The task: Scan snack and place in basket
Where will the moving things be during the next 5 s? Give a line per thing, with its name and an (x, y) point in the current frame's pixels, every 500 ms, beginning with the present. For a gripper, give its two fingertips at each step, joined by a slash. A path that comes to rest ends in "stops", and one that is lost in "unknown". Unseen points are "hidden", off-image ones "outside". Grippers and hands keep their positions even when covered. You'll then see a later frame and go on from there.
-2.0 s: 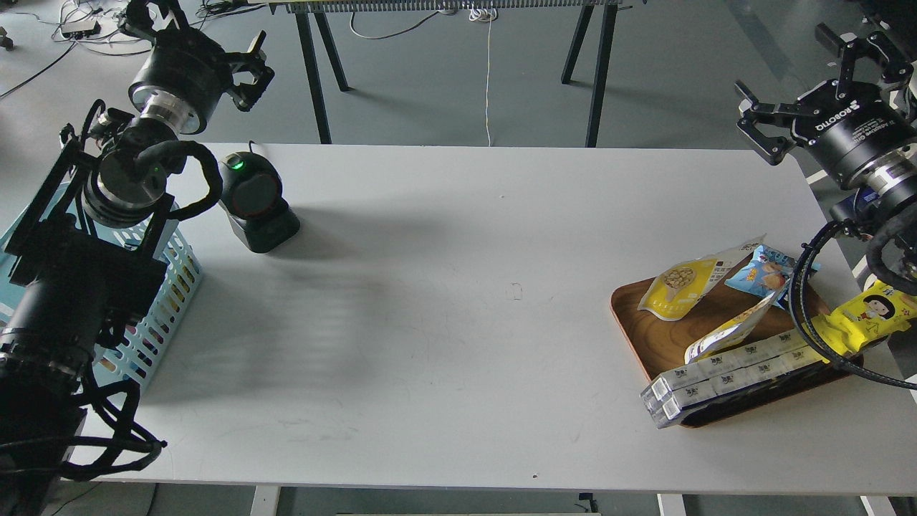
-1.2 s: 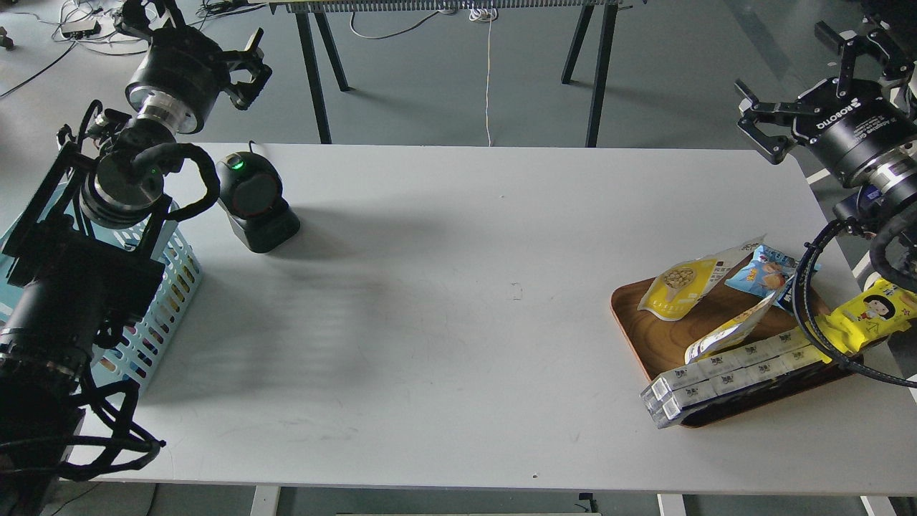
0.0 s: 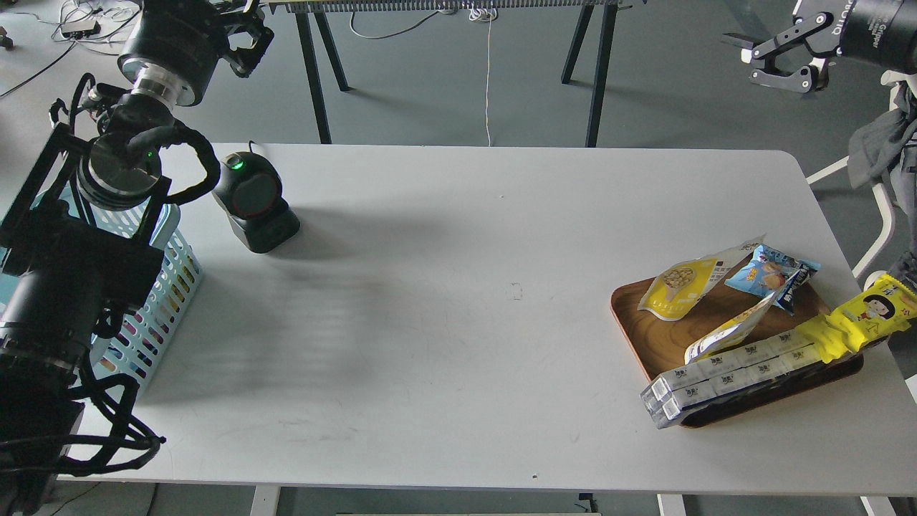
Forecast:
yellow and white snack pouch: (693, 281) (693, 281) (693, 281) (693, 281) (692, 278) (683, 244) (599, 206) (493, 217) (469, 213) (451, 234) (452, 261)
robot's left gripper: outside outside outside/(262, 0) outside/(259, 7) outside/(258, 7) outside/(252, 6) stops
robot's right gripper: outside/(722, 33) (663, 113)/(703, 178) (677, 194)/(718, 251) (686, 226)/(713, 262) (706, 251)/(706, 251) (710, 208)/(710, 208) (630, 140)/(630, 140) (513, 173)/(513, 173) (493, 183)/(493, 183) (472, 200)/(472, 200) (468, 225)/(471, 231)

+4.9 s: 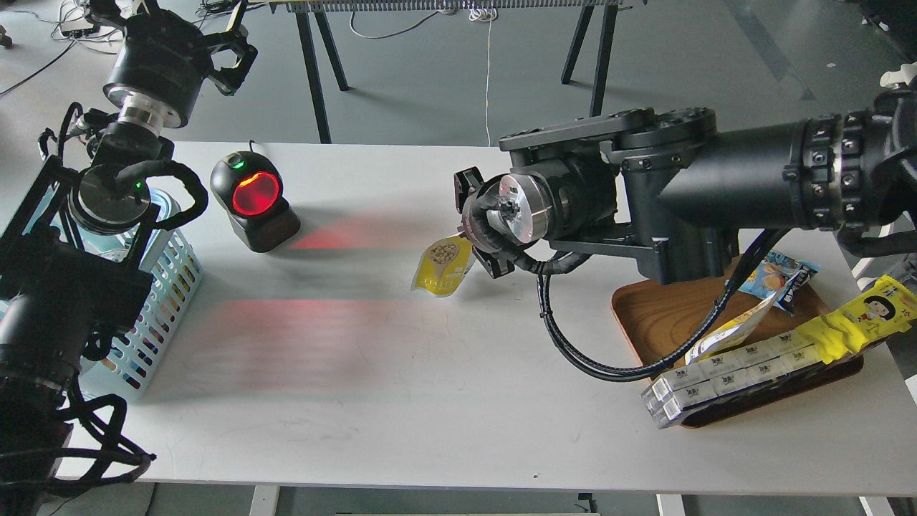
robot's left gripper: outside/(253, 13) outside/(251, 21) outside/(241, 23) outside/(202, 18) outside outside/(20, 10) outside (279, 83)/(218, 69) (401, 157)/(341, 124) (495, 212)/(438, 172) (478, 229)/(426, 187)
robot's right gripper: (470, 227)/(470, 227) (457, 184)/(478, 241) (425, 124)/(453, 189) outside/(509, 82) outside/(712, 50) (817, 25)/(745, 72) (802, 42)/(731, 83) (805, 82)/(737, 121) (800, 80)/(732, 118) (801, 81)/(733, 119) (794, 86)/(727, 124)

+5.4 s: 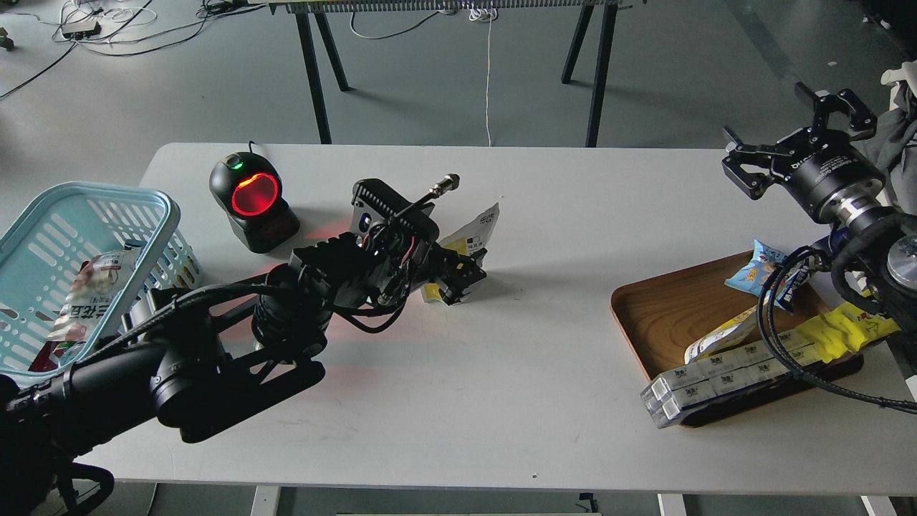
yellow and white snack pouch: (457, 261) (454, 255) (451, 246) (434, 232) (369, 234) (337, 225) (334, 206) (264, 131) (147, 119) (56, 187) (51, 233)
robot's left gripper: (474, 252)/(426, 214) (459, 251)/(445, 239) (450, 244)/(450, 244) (420, 210)/(420, 210) (336, 214)/(336, 214) (308, 213)/(308, 213) (320, 192)/(320, 192) (260, 88)/(260, 88) (45, 59)/(45, 59) (15, 160)/(15, 160) (17, 237)/(17, 237)
robot's right gripper: (793, 89)/(727, 127) (794, 91)/(728, 129) (793, 91)/(727, 129) (793, 91)/(727, 129) (793, 88)/(727, 127) (792, 88)/(726, 127) (789, 89)/(723, 127) (787, 90)/(721, 128) (785, 88)/(720, 126) (772, 90)/(708, 130) (772, 90)/(708, 130)

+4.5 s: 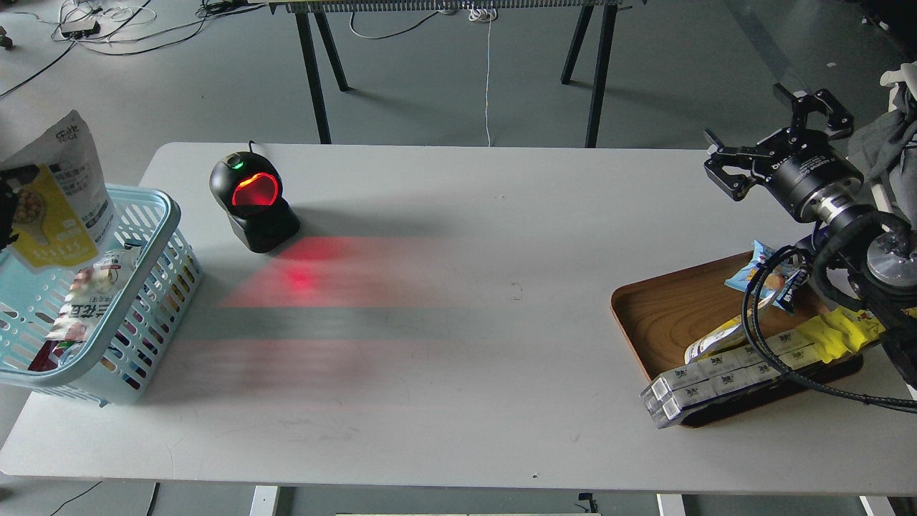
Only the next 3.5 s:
yellow and white snack pouch: (59, 196) (50, 236) (41, 276) (33, 317) stops
robot's left gripper: (15, 168)/(15, 168) (16, 242)/(16, 242) (0, 278)/(0, 278) (18, 290)/outside (6, 199)/outside outside outside outside/(243, 10)
robot's right gripper: (772, 90)/(708, 130) (772, 90)/(708, 130) (772, 90)/(708, 130) (773, 89)/(709, 129) (773, 85)/(709, 125) (771, 69)/(705, 111) (754, 49)/(689, 95) (753, 40)/(689, 92)

